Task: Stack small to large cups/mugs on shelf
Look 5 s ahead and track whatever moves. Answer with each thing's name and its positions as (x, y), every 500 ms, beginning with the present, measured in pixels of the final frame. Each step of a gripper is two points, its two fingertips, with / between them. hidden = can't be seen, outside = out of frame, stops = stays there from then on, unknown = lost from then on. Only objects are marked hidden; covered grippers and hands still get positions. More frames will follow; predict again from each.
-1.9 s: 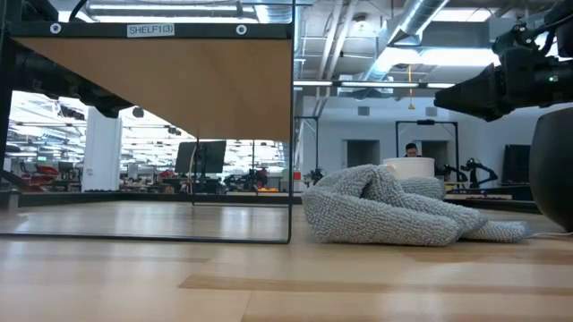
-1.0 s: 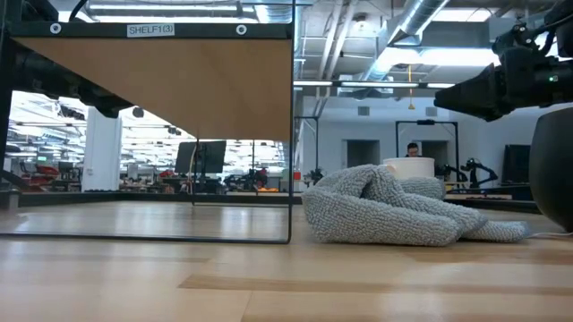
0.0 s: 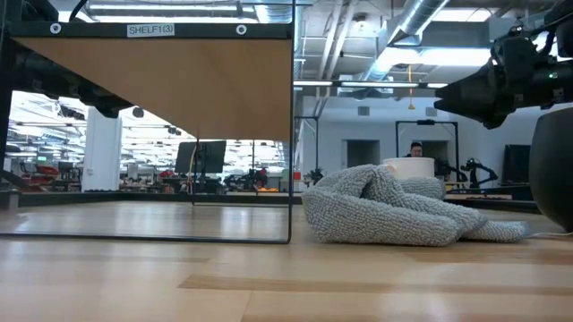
robot's left gripper: (162, 90)/(158, 82) (162, 90)/(158, 82) (162, 89)/(158, 80) (155, 61)/(143, 47) outside outside outside outside outside outside outside

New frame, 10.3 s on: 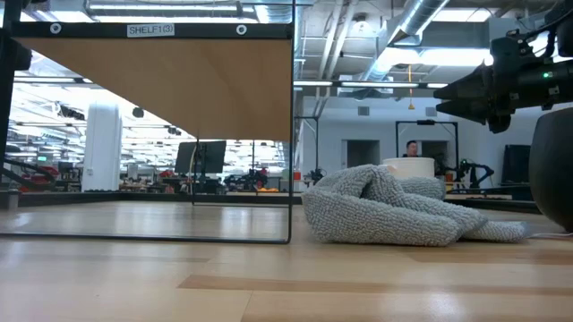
green glazed mug: hidden hidden hidden hidden hidden hidden (73, 2) (176, 5) (208, 20) hidden hidden
robot's left gripper: outside outside outside outside outside outside outside (189, 8)/(189, 7) (221, 42)/(221, 41) (232, 65)/(232, 64) (230, 72)/(230, 71)

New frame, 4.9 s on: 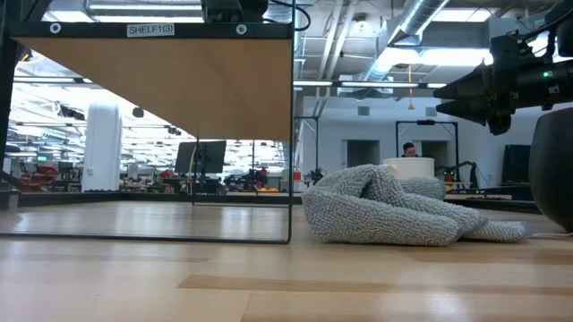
robot's left gripper: (230, 73)/(230, 71) (229, 74)/(229, 72) (229, 74)/(229, 72) (229, 74)/(229, 69) (226, 80)/(226, 77) (228, 78)/(229, 74) (238, 57)/(238, 51) (238, 65)/(238, 59) (235, 67)/(237, 62) (235, 67)/(237, 63) (232, 47)/(234, 40)

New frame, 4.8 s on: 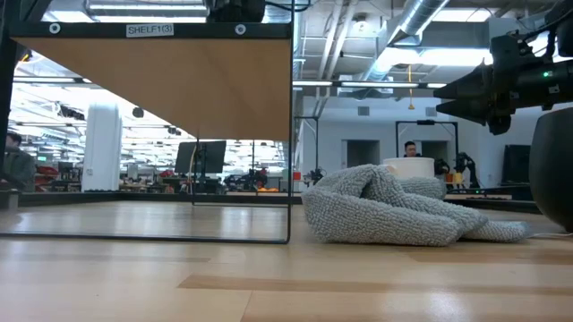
robot's left gripper: (236, 62)/(238, 56) outside outside outside (145, 34)/(136, 25) (143, 50)/(133, 42) (142, 54)/(132, 45) stops
robot's right gripper: (434, 94)/(437, 109) (434, 94)/(437, 109) (434, 94)/(437, 108) (434, 93)/(437, 109) (434, 93)/(437, 109) (434, 93)/(437, 109) (435, 91)/(437, 107) (451, 22)/(445, 40) (447, 26)/(444, 51) (518, 27)/(523, 64) outside

